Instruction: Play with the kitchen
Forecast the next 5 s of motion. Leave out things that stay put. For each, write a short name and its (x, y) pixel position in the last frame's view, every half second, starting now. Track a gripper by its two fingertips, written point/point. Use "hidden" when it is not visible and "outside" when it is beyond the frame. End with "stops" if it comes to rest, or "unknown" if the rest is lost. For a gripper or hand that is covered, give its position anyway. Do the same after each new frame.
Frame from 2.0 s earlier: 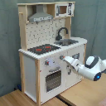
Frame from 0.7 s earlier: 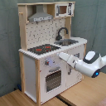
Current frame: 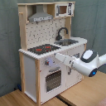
gripper: (55, 54)/(61, 56) (53, 55)/(60, 56) (52, 57)/(59, 55) (51, 57)/(58, 54) (50, 60)/(57, 55) (47, 63)/(54, 58) (44, 65)/(51, 59) (43, 65)/(50, 61) (42, 65)/(48, 61) (45, 63)/(45, 63) (46, 63)/(46, 63)

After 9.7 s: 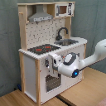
gripper: (46, 62)/(46, 63) (46, 59)/(47, 67) (48, 59)/(49, 67) (49, 57)/(51, 65) (52, 56)/(53, 64) (53, 52)/(54, 60) (55, 47)/(56, 55) (57, 43)/(59, 51) (58, 39)/(61, 47) (58, 34)/(62, 42) (58, 28)/(62, 37)

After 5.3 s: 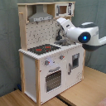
gripper: (59, 24)/(63, 33) (62, 20)/(66, 30) (65, 17)/(68, 27) (67, 16)/(70, 26) (67, 17)/(69, 27) (65, 19)/(66, 28) (64, 20)/(64, 28) (64, 22)/(64, 29) (65, 26)/(64, 32) (66, 30)/(65, 36) (68, 34)/(67, 39)

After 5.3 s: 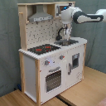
small silver pot: (66, 43) (66, 43) (66, 43) (65, 43) (64, 43) (63, 43) (62, 41) (63, 38) (63, 34) (60, 36) (57, 38)
gripper: (69, 36)/(68, 40) (69, 37)/(69, 41) (68, 38)/(69, 42) (65, 40)/(67, 44) (63, 42)/(64, 46) (63, 46)/(63, 47) (64, 44)/(64, 44) (66, 41)/(66, 41) (66, 37)/(66, 37) (63, 38)/(63, 38) (60, 41)/(60, 41)

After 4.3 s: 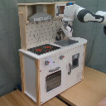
small silver pot: (61, 35) (58, 37) (54, 39) (51, 40) (47, 41) (45, 42) (42, 43) (41, 45) (41, 47) stops
gripper: (64, 38)/(64, 38) (61, 40)/(61, 40) (58, 41)/(58, 41) (55, 43)/(55, 43) (51, 44)/(51, 44) (49, 44)/(49, 44) (46, 45)/(46, 45) (44, 48)/(44, 48) (42, 46)/(47, 50) (46, 41)/(50, 45) (50, 36)/(56, 41)

